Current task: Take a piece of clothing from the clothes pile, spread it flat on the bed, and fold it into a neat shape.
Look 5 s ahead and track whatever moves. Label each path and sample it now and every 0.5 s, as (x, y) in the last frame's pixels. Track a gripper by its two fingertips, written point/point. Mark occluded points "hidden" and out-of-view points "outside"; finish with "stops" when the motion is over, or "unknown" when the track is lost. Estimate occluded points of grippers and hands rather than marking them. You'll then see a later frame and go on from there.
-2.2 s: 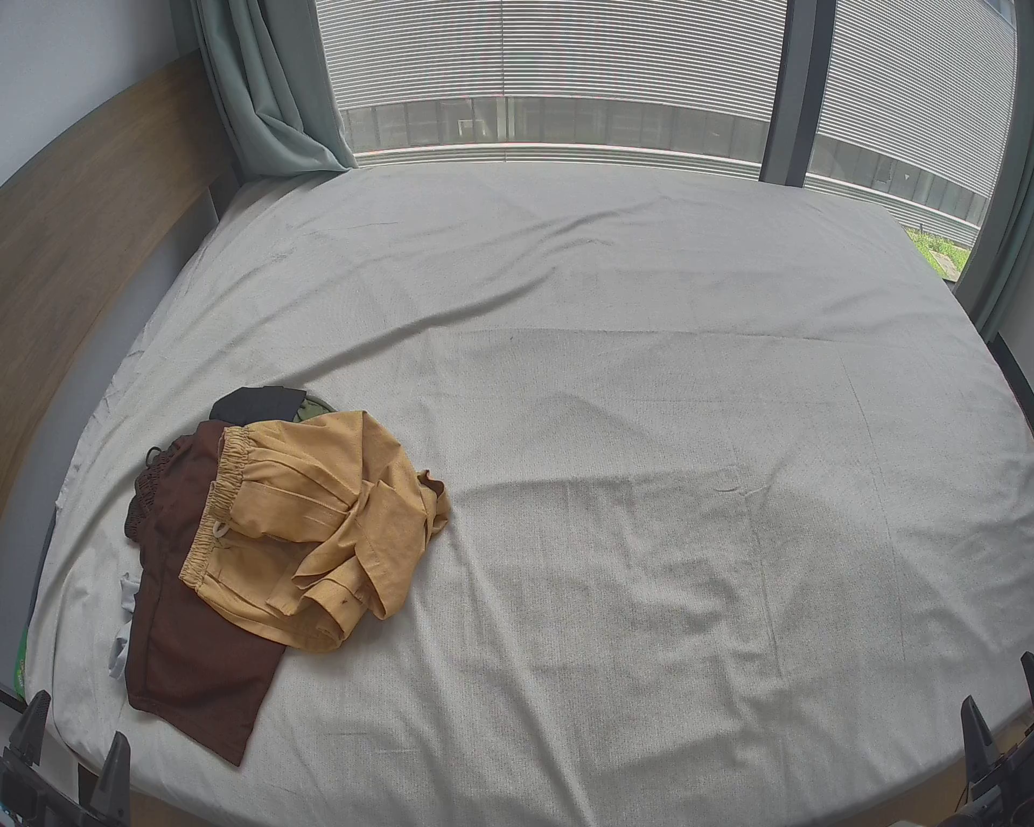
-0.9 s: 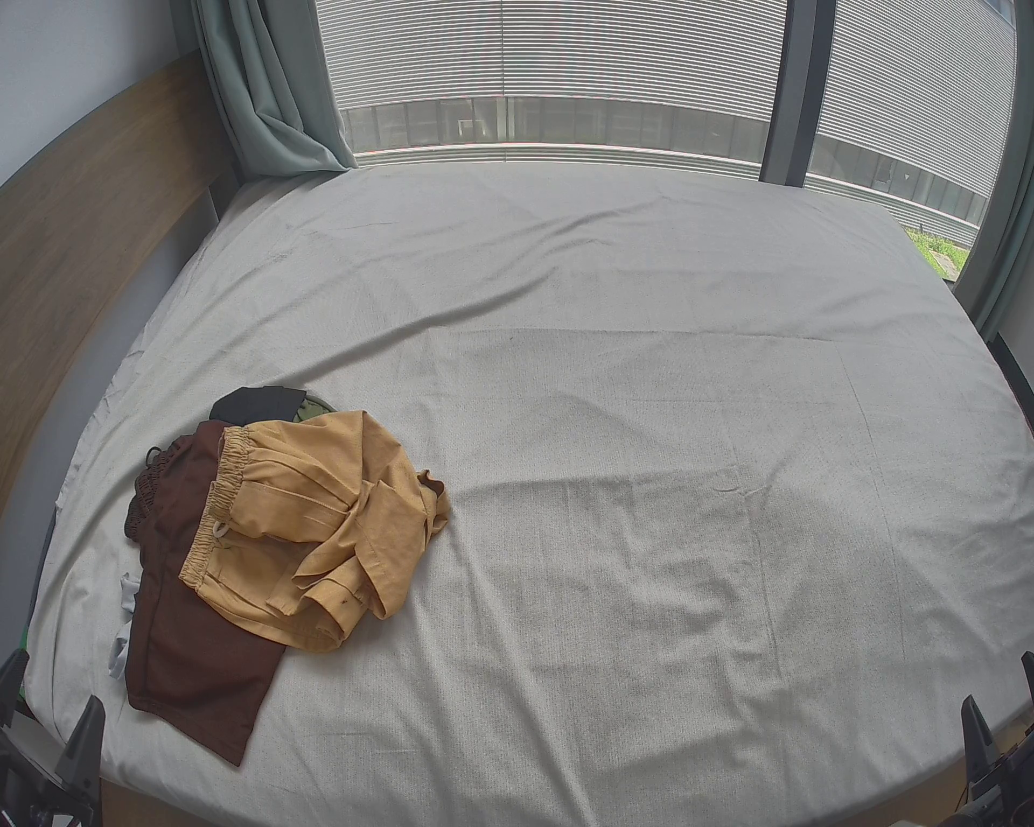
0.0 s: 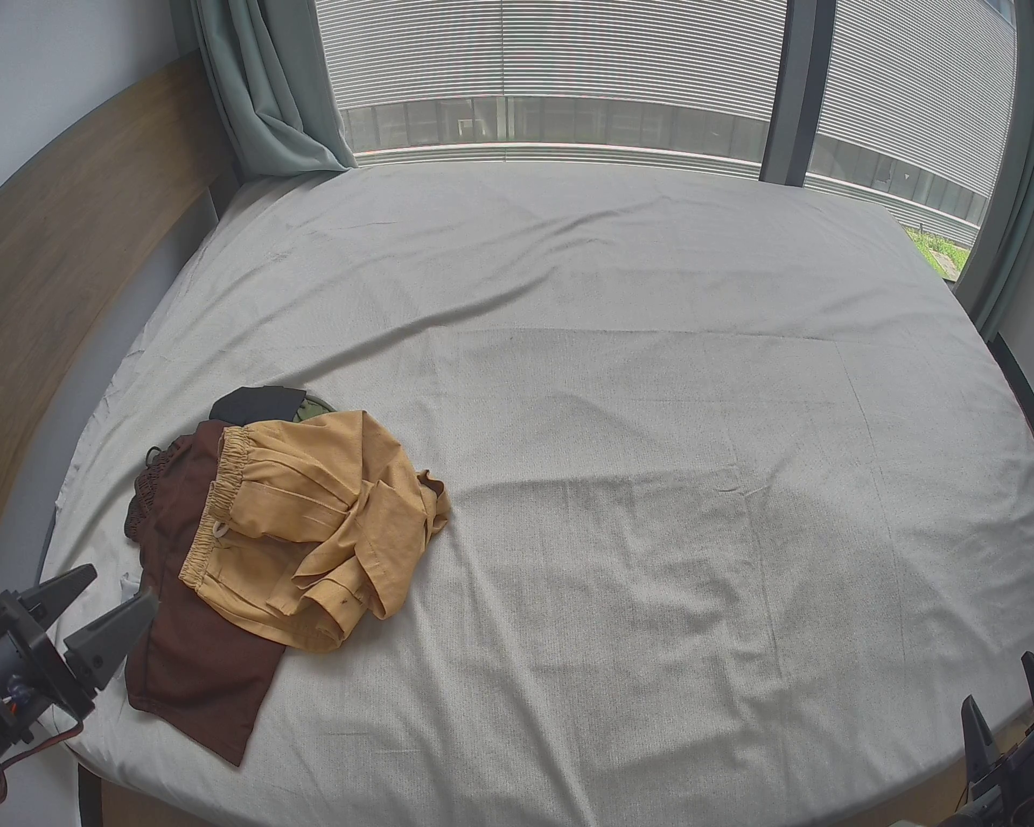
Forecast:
robot's left gripper: (93, 572)/(150, 598) (129, 547)/(183, 563) (139, 505)/(187, 516) (158, 497)/(193, 502) (172, 489)/(206, 488) (194, 474)/(228, 472) (213, 457)/(248, 455) (228, 465)/(265, 466) (222, 464)/(258, 464) (248, 473)/(285, 476) (255, 482)/(289, 487)

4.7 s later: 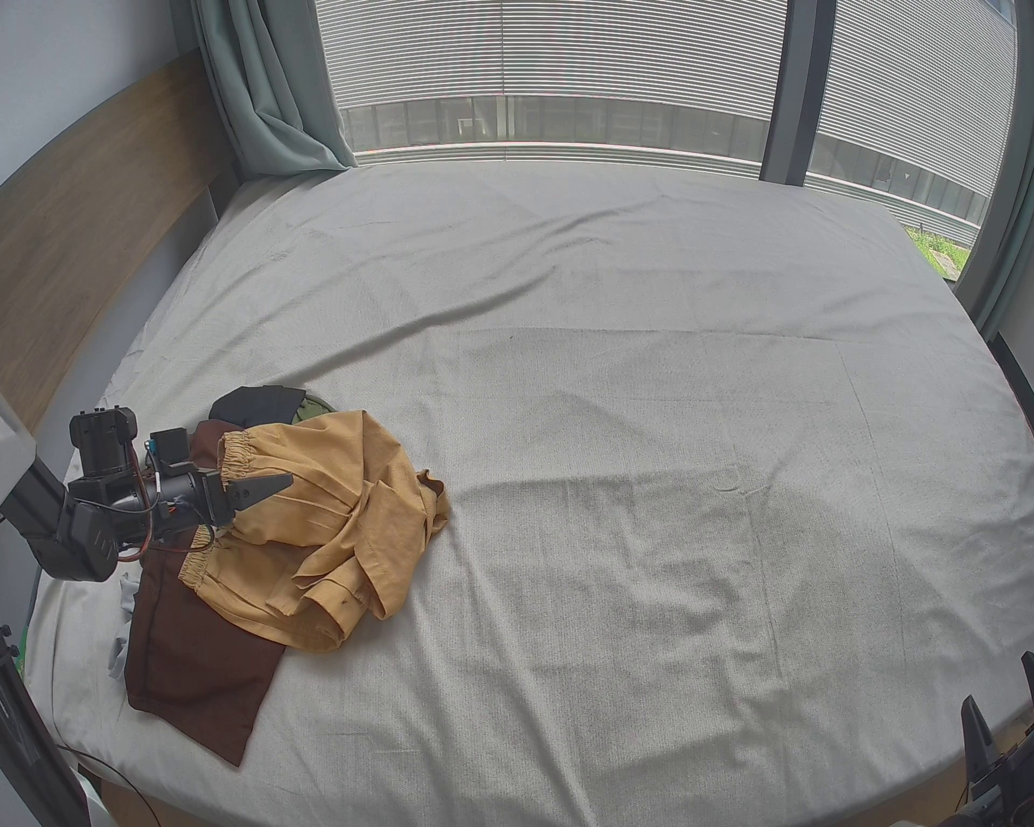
tan drawstring shorts: (317, 527) (318, 528) (317, 528) (318, 527) (319, 527) (325, 523) (342, 515) (361, 511) (389, 514) (447, 524) (511, 544)
robot's left gripper: (254, 477)/(291, 481) (268, 485)/(277, 486) (267, 483)/(269, 482) (248, 462)/(250, 460) (252, 460)/(253, 459) (264, 399)/(265, 397) (325, 357)/(327, 353) (369, 350)/(370, 346) (424, 362)/(427, 357) (539, 383)/(542, 379) (648, 418)/(652, 414)

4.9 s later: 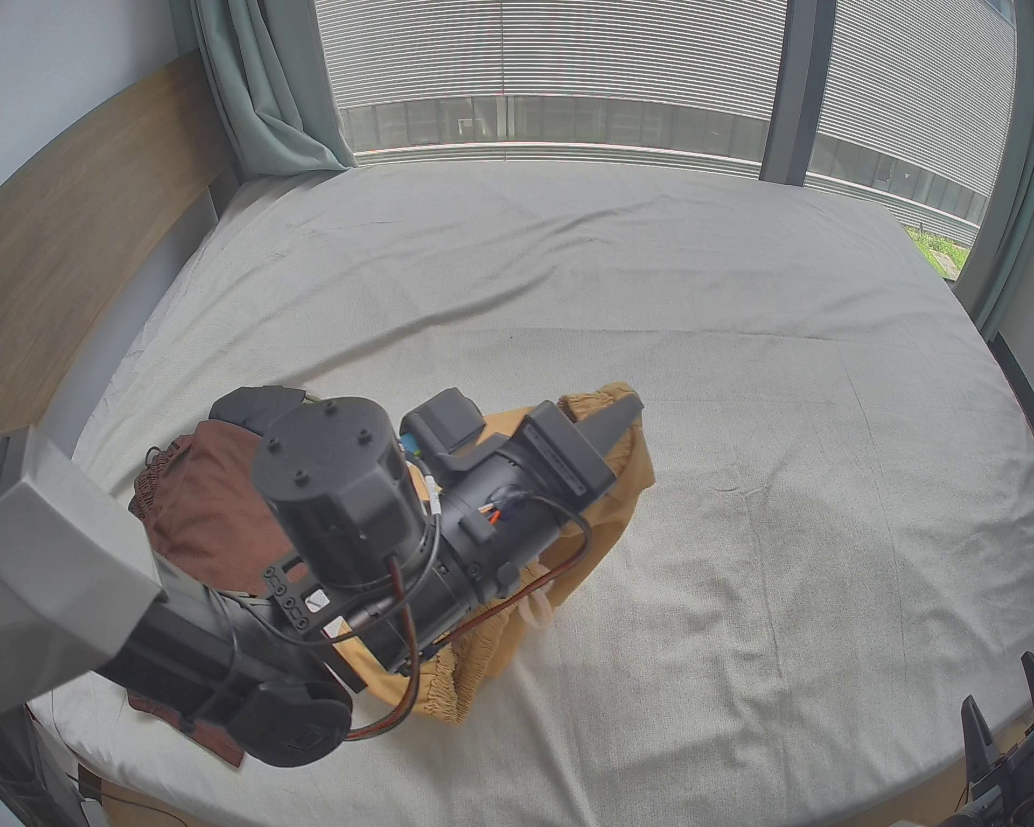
tan drawstring shorts: (494, 541) (577, 557) (594, 572) (611, 586) (628, 601) (600, 602) (584, 606) (570, 612) (561, 615) (553, 619) (553, 619)
robot's left gripper: (630, 409)/(633, 406) (741, 418)/(746, 415) (905, 334)/(910, 329) (779, 336)/(784, 330) (627, 435)/(631, 433) (510, 449)/(513, 448) (429, 454)/(432, 453) (368, 490)/(370, 489) (348, 516)/(351, 516) stops
robot's right gripper: (969, 697)/(1025, 654) (969, 697)/(1025, 654) (969, 697)/(1025, 654) (969, 697)/(1025, 654) (969, 697)/(1025, 654) (969, 697)/(1025, 654) (969, 697)/(1025, 654) (970, 697)/(1025, 654) (970, 697)/(1025, 654) (969, 697)/(1025, 655) (995, 677)/outside

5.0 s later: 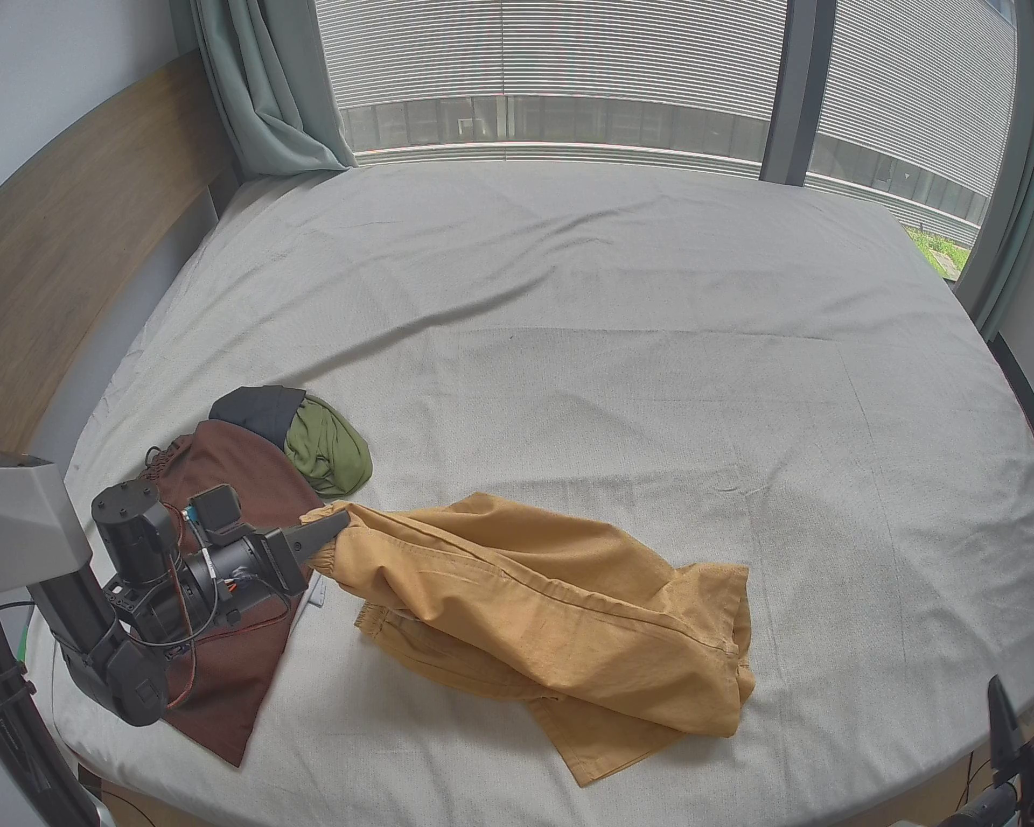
robot's right gripper: (995, 677)/outside outside (951, 599)/(984, 567) (925, 609)/(949, 573) (880, 572)/(906, 548) (824, 605)/(853, 595) (795, 605)/(827, 601) (769, 616)/(802, 617) (745, 620)/(778, 629) (728, 632)/(761, 641) (702, 626)/(734, 641)

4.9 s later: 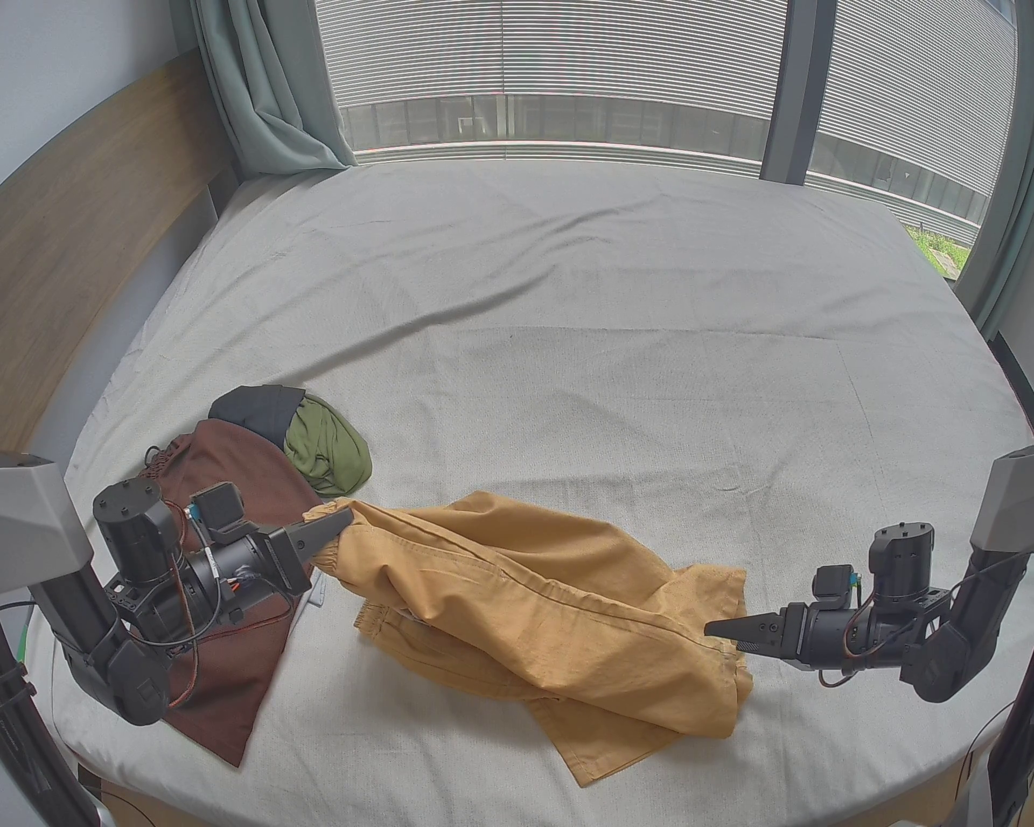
robot's right gripper: (707, 626)/(739, 641) (693, 643)/(725, 657) (686, 637)/(716, 647) (692, 639)/(718, 646) (696, 643)/(714, 644) (727, 642)/(728, 642) (740, 628)/(740, 628) (750, 603)/(750, 603) (759, 588)/(760, 588) (746, 596)/(750, 593) (719, 605)/(729, 597)

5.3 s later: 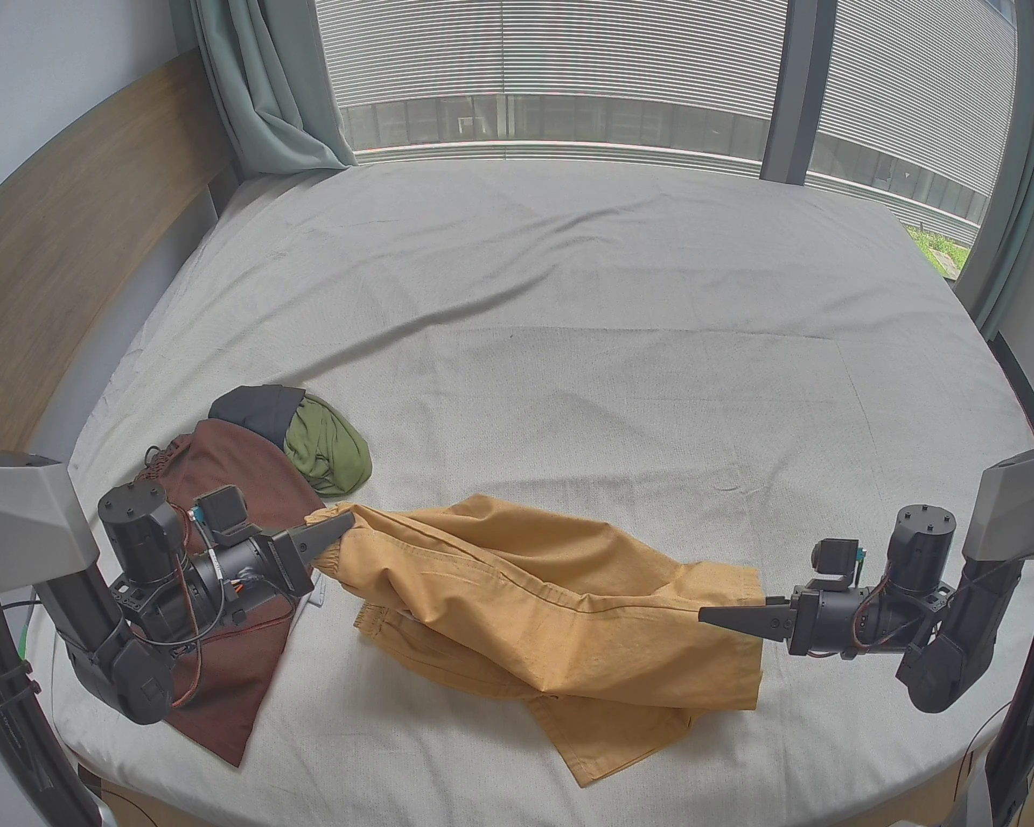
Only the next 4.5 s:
tan drawstring shorts: (554, 615) (554, 615) (555, 613) (553, 603) (549, 589) (540, 573) (530, 560) (528, 551) (527, 544) (527, 536)
robot's left gripper: (349, 519)/(352, 520) (350, 520)/(353, 520) (352, 519)/(355, 519) (349, 483)/(352, 483) (341, 446)/(343, 446) (316, 421)/(319, 421) (295, 408)/(297, 408) (281, 406)/(283, 406) stops
robot's right gripper: (702, 611)/(714, 601) (685, 617)/(699, 608) (695, 610)/(696, 609) (709, 581)/(710, 580) (724, 552)/(724, 551) (737, 520)/(738, 519) (747, 499)/(747, 498) (766, 465)/(766, 464) (770, 433)/(770, 433) (770, 414)/(771, 414)

